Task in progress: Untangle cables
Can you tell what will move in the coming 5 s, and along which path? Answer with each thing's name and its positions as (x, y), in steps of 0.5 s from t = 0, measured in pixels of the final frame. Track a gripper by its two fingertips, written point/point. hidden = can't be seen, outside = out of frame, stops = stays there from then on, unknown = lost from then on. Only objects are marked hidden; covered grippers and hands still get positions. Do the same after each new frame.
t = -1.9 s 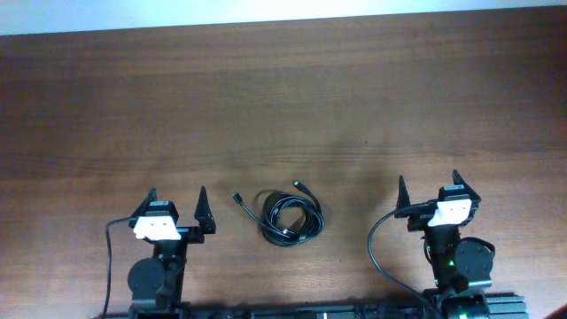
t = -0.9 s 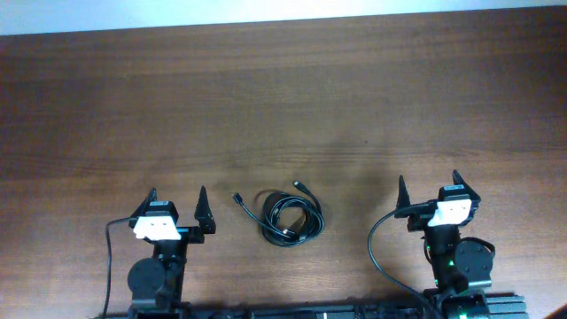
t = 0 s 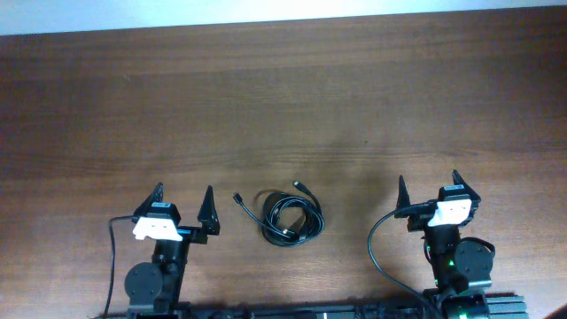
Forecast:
black cable bundle: (290, 217) (290, 217) (290, 217) (290, 217) (290, 217) (290, 217) (291, 217) (303, 197) (313, 181) (318, 179) (321, 192)
robot's left gripper: (162, 185)/(208, 187) (162, 166)/(208, 166) (218, 147)/(260, 160) (254, 175)/(290, 192) (203, 192)/(249, 190) (213, 235)/(255, 217) (259, 224)/(285, 218) (276, 214)/(277, 214) (289, 153)/(291, 154) (305, 167)/(306, 168) (285, 171)/(311, 197)

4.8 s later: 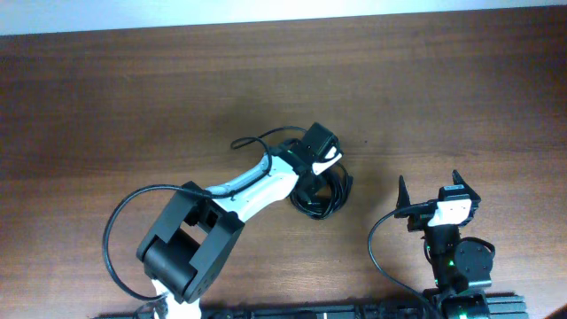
black cable bundle: (320, 190) (322, 197) (322, 197) (322, 197) (320, 197) (309, 191) (283, 182) (263, 175) (282, 176) (296, 186) (299, 193)
robot's left gripper: (302, 173)/(308, 180) (280, 151)/(321, 165) (268, 205)/(298, 191) (286, 216)/(312, 210) (283, 207)/(304, 201) (291, 204)/(292, 203) (260, 177)/(262, 177) (241, 175)/(243, 175) (257, 174)/(259, 174) (275, 177)/(277, 178) (287, 181)/(288, 182)
robot's right gripper: (402, 177)/(451, 171) (402, 177)/(451, 171) (402, 177)/(451, 171) (402, 177)/(451, 171) (402, 177)/(451, 171) (402, 177)/(451, 171) (402, 177)/(451, 171) (400, 177)/(448, 171) (353, 220)/(363, 206) (325, 191)/(342, 184) (313, 186)/(313, 186)

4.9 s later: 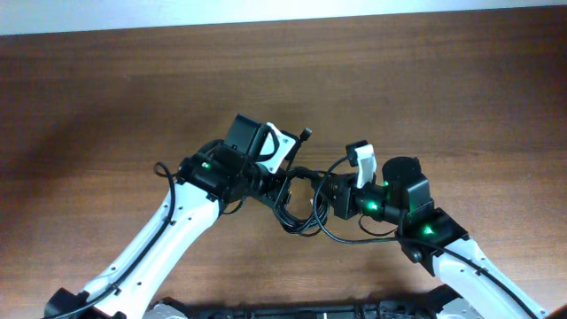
black cable bundle: (299, 195) (293, 184) (281, 179) (281, 177) (276, 167) (280, 168) (282, 168) (281, 166) (284, 176) (282, 182) (291, 181)
robot's left gripper: (285, 184)/(287, 185) (279, 160)/(281, 161) (254, 171)/(256, 171) (251, 169)/(252, 169) (243, 157)/(245, 157) (249, 161)/(250, 161) (258, 165)/(259, 165) (233, 158)/(234, 158) (263, 167)/(264, 167) (264, 166)/(266, 167) (276, 164)/(278, 165)
robot's right gripper: (315, 182)/(315, 182) (301, 190)/(301, 190) (295, 212)/(295, 212) (319, 182)/(321, 182) (309, 167)/(335, 164) (286, 170)/(303, 165) (301, 169)/(301, 169) (318, 176)/(318, 176) (328, 185)/(345, 190) (319, 180)/(341, 180) (306, 198)/(325, 188)

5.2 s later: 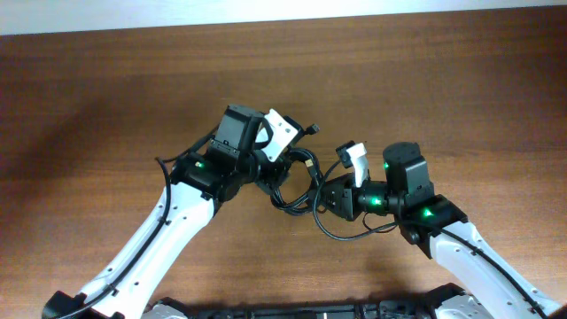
black cable bundle: (296, 180) (304, 182) (311, 184) (313, 182) (314, 180) (303, 179) (276, 162) (294, 166) (272, 167) (274, 164) (279, 161)
robot's left gripper: (287, 160)/(288, 161) (242, 157)/(278, 157) (251, 161)/(276, 163) (267, 175)/(293, 192) (287, 177)/(300, 191) (305, 187)/(308, 190) (254, 171)/(255, 171) (288, 179)/(288, 179) (214, 161)/(214, 161) (180, 164)/(180, 164) (263, 156)/(263, 156)
robot's right gripper: (310, 193)/(313, 191) (313, 189)/(313, 189) (317, 181)/(317, 181) (317, 166)/(317, 166) (313, 171)/(313, 171) (311, 174)/(312, 174) (318, 185)/(328, 190) (295, 176)/(310, 187) (309, 177)/(309, 178) (334, 166)/(341, 170) (289, 193)/(302, 183)

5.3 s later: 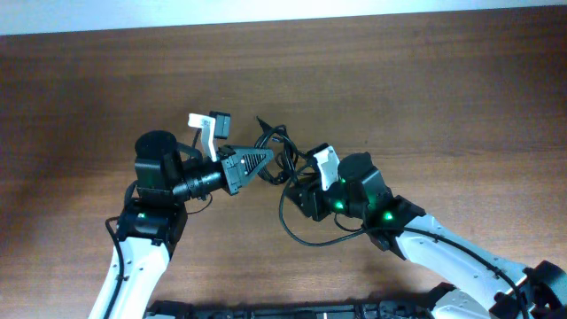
black cable bundle: (282, 159) (261, 188) (285, 190) (302, 185) (296, 182) (297, 182) (297, 183) (306, 182) (325, 179) (322, 175) (304, 172)
robot's left gripper: (270, 152)/(270, 152) (243, 176)/(243, 176) (268, 170)/(268, 170) (289, 179)/(289, 179) (275, 173)/(275, 173) (275, 172)/(275, 172) (273, 169)/(273, 169) (292, 175)/(292, 175) (306, 179)/(306, 179) (289, 166)/(289, 166) (286, 161)/(286, 161)
robot's right gripper: (287, 190)/(298, 183) (326, 167)/(327, 167) (348, 168)/(353, 165) (310, 180)/(318, 174) (307, 170)/(314, 162) (302, 169)/(310, 163) (301, 173)/(309, 167) (301, 170)/(308, 164) (318, 160)/(319, 160) (354, 161)/(363, 162) (303, 195)/(306, 193)

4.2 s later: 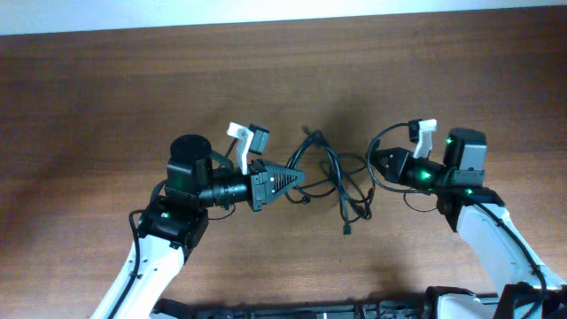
black cable bundle: (333, 177) (315, 174) (297, 171) (287, 190) (295, 194) (287, 199) (288, 198) (284, 195) (279, 203) (283, 207) (278, 194)
robot's left gripper: (302, 175)/(302, 175) (286, 160)/(286, 160) (271, 162)/(271, 162) (195, 176)/(195, 176) (224, 186)/(254, 181) (207, 196)/(242, 180) (267, 176)/(289, 167) (279, 158)/(280, 158) (288, 177)/(288, 177) (295, 186)/(295, 186) (302, 182)/(302, 182)
robot's right gripper: (365, 155)/(365, 155) (312, 192)/(326, 180) (329, 181)/(329, 181) (394, 148)/(399, 146) (370, 159)/(379, 157) (368, 169)/(378, 170) (366, 171)/(385, 176) (368, 171)/(390, 176) (368, 171)/(390, 176) (368, 171)/(389, 179) (378, 169)/(406, 179)

